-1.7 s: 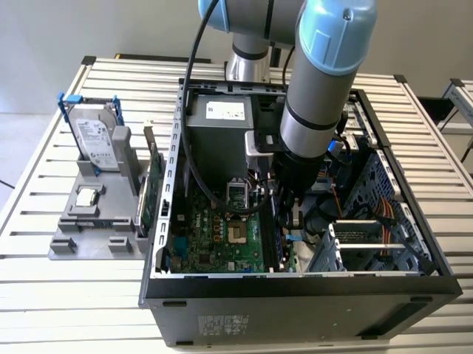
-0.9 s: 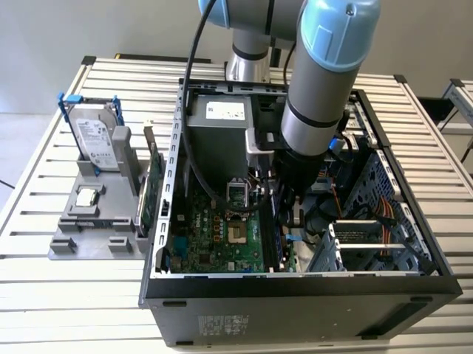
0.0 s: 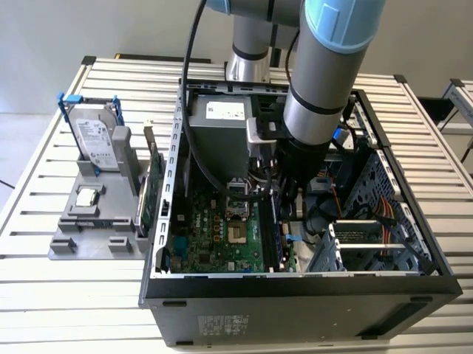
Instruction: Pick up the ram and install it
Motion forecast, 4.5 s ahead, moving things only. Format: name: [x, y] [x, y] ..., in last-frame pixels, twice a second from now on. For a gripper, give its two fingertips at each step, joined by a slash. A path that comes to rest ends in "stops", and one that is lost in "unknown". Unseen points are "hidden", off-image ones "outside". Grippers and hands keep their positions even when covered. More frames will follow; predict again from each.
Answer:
black robot gripper: [282, 218]/[282, 212] [283, 214]/[283, 208] [283, 212]/[283, 206] [284, 209]/[284, 203] [284, 207]/[284, 201] [284, 205]/[284, 199] [285, 202]/[285, 196] [286, 199]/[286, 193] [287, 196]/[287, 190] [287, 194]/[287, 188]

